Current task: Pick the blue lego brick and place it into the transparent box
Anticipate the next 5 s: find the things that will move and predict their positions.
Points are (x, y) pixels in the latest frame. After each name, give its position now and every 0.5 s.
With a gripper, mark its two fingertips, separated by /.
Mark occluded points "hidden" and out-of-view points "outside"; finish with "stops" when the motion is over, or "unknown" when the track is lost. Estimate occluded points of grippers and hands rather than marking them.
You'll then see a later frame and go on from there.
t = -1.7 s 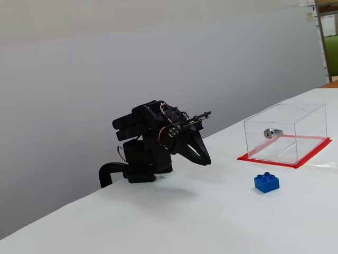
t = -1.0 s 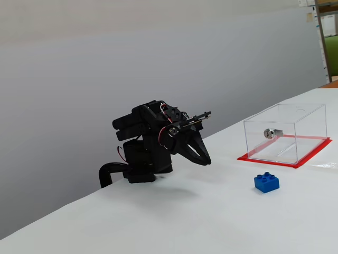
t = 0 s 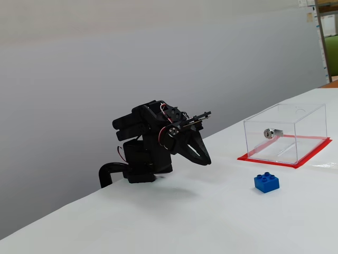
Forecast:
black robot gripper: (206, 165)/(210, 163) (206, 165)/(210, 163) (206, 165)/(210, 163) (206, 165)/(210, 163) (206, 165)/(210, 163) (206, 165)/(210, 163) (206, 165)/(210, 163) (210, 162)/(214, 161) (215, 160)/(218, 158) (219, 149)/(222, 148) (230, 135)/(233, 133)

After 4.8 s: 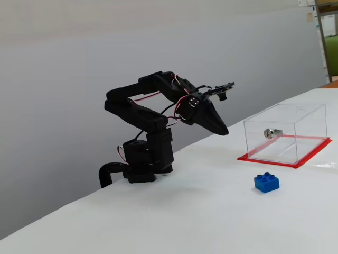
black robot gripper: (224, 135)/(228, 133) (237, 135)/(241, 133) (250, 134)/(254, 133) (256, 139)/(263, 136) (251, 150)/(265, 144) (247, 162)/(267, 152) (246, 170)/(271, 159) (248, 177)/(277, 166) (248, 184)/(279, 173) (247, 189)/(278, 179) (254, 189)/(279, 180)

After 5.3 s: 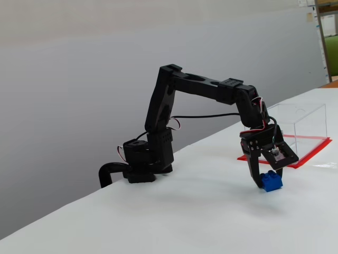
blue lego brick: (271, 181) (280, 167) (286, 131) (273, 83) (268, 55) (280, 61) (285, 78) (286, 91) (287, 112) (287, 135) (287, 135)
black robot gripper: (261, 187)/(279, 179) (270, 175)/(288, 165) (278, 140)/(293, 126) (268, 90)/(277, 77) (267, 59)/(271, 50) (283, 64)/(283, 59) (288, 81)/(288, 79) (290, 86)/(288, 84) (290, 86)/(288, 84) (290, 86)/(289, 84) (278, 81)/(279, 80)

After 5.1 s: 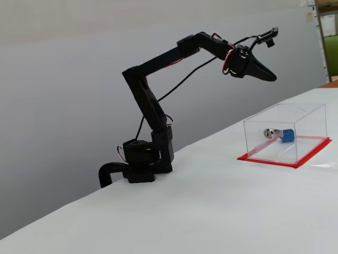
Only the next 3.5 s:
black robot gripper: (275, 80)/(276, 78) (241, 97)/(244, 95) (229, 122)/(233, 120) (218, 146)/(221, 145) (209, 162)/(213, 160) (207, 165)/(212, 163) stops

